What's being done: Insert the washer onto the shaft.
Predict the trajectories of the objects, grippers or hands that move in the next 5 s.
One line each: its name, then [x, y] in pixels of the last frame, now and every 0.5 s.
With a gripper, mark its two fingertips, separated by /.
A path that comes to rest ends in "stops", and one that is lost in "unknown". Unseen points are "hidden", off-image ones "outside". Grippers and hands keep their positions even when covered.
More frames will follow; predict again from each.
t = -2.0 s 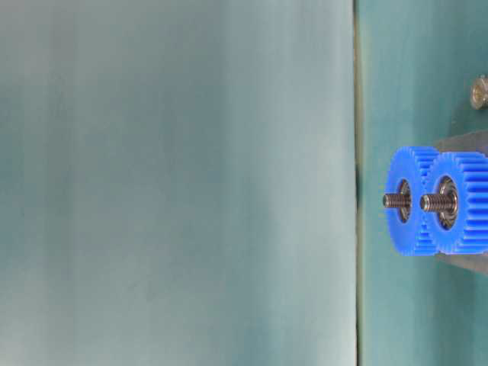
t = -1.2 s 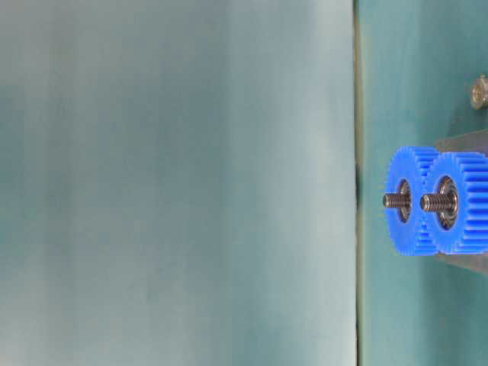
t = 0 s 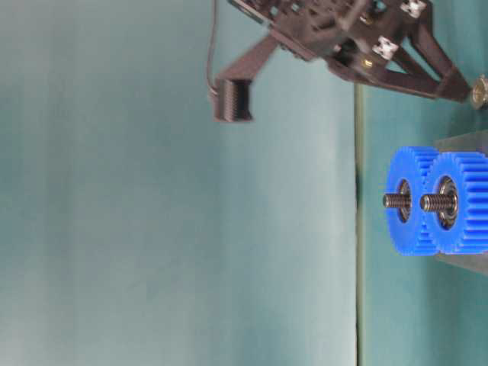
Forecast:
metal washer: [480, 91] [480, 91] [481, 93] [405, 141] [379, 192] [380, 208] [378, 202] [375, 199] [377, 201] stops
black robot gripper: [469, 98]/[467, 91] [486, 94]/[485, 89] [486, 98]/[486, 93] [411, 143]/[409, 139] [386, 194]/[384, 190] [388, 210]/[386, 206] [386, 204]/[384, 200] [383, 201]/[382, 198] [385, 204]/[383, 200] stops

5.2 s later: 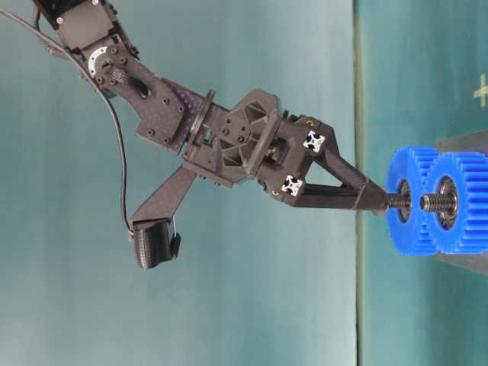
metal washer: [380, 201] [388, 201] [396, 201] [403, 201] stops
metal washer: hidden hidden hidden hidden hidden hidden hidden hidden [398, 144] [410, 195] [425, 206]
black robot gripper: [389, 204]/[387, 200] [377, 200]/[375, 196] [366, 196]/[364, 192] [355, 192]/[352, 188] outside outside outside outside [406, 139]/[403, 135] [423, 189]/[418, 186] [437, 201]/[432, 197]

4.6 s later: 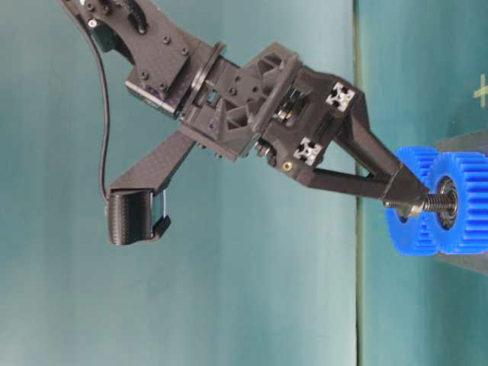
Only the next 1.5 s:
metal washer: [413, 203] [428, 207] [439, 206] [445, 206]
black robot gripper: [426, 197]/[422, 194] [439, 201]/[435, 197] [445, 203]/[440, 199] [448, 204]/[444, 200]

